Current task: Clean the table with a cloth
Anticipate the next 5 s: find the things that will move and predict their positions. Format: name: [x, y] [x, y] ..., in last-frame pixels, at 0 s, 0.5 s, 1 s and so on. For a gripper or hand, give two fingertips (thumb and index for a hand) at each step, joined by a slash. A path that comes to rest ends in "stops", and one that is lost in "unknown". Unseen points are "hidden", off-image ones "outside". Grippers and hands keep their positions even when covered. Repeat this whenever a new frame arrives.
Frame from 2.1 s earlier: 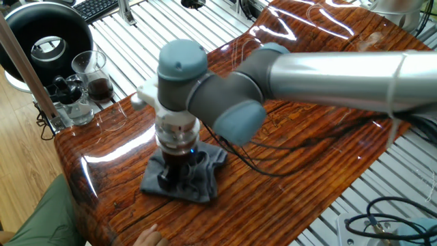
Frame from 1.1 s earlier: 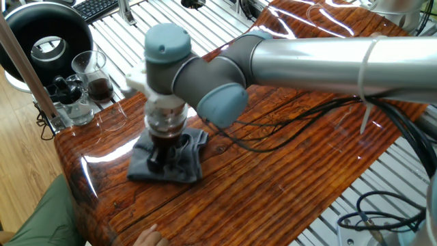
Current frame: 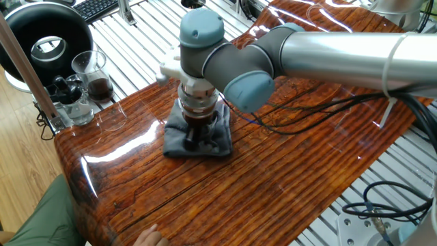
gray cloth: [198, 128] [197, 131] [210, 119] [233, 103] [240, 100] [235, 105] [226, 110] [229, 111] [238, 106] [255, 93] [260, 86]
gripper: [195, 138]/[195, 138] [188, 141]/[189, 141] [203, 127]/[204, 127] [227, 111]/[227, 111] [242, 104]/[242, 103] [225, 118]/[225, 117] [220, 119]/[220, 119] [226, 123]/[227, 123] [233, 114]/[233, 114] [255, 98]/[255, 98] [270, 86]/[270, 86]

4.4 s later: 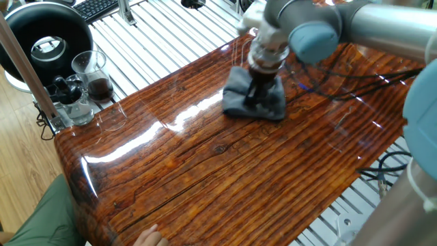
gray cloth: [254, 94] [259, 87] [265, 81] [263, 78] [253, 81] [242, 85] [231, 89] [225, 93] [223, 99] [219, 105] [209, 115]
human hand: [139, 240]/[156, 225] [139, 240]/[157, 225] [139, 240]/[157, 225] [139, 240]/[157, 226] [139, 240]/[158, 226] [139, 240]/[158, 226] [139, 240]/[158, 226] [139, 240]/[158, 226] [139, 240]/[158, 226] [139, 240]/[158, 225] [104, 200]/[133, 177]
gripper: [249, 102]/[249, 102] [269, 88]/[270, 88] [260, 84]/[260, 84] [257, 86]/[257, 86] [252, 87]/[252, 87] [233, 96]/[233, 95] [218, 104]/[218, 104] [213, 111]/[213, 111] [211, 118]/[211, 118] [206, 125]/[206, 124] [195, 131]/[195, 131]

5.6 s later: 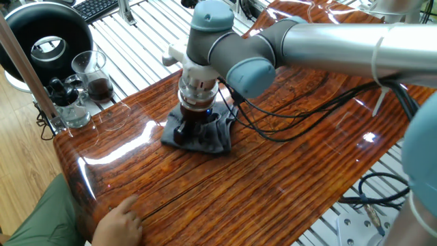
gray cloth: [200, 128] [197, 134] [207, 139] [219, 134] [227, 131] [229, 128] [229, 124] [238, 115] [254, 102] [258, 97] [257, 97]
human hand: [110, 213]/[136, 196] [106, 204]/[132, 187] [129, 216]/[145, 203] [128, 215]/[145, 202] [128, 215]/[145, 202] [128, 215]/[145, 202] [128, 215]/[145, 202] [128, 215]/[145, 202] [128, 215]/[144, 201] [127, 214]/[142, 199] [126, 214]/[139, 199]
gripper: [184, 142]/[184, 142] [183, 148]/[184, 147] [201, 142]/[201, 142] [219, 136]/[219, 136] [236, 129]/[236, 129] [232, 125]/[233, 125] [224, 119]/[224, 119] [239, 105]/[239, 105] [254, 92]/[254, 91] [255, 88]/[255, 88] [253, 88]/[254, 88]

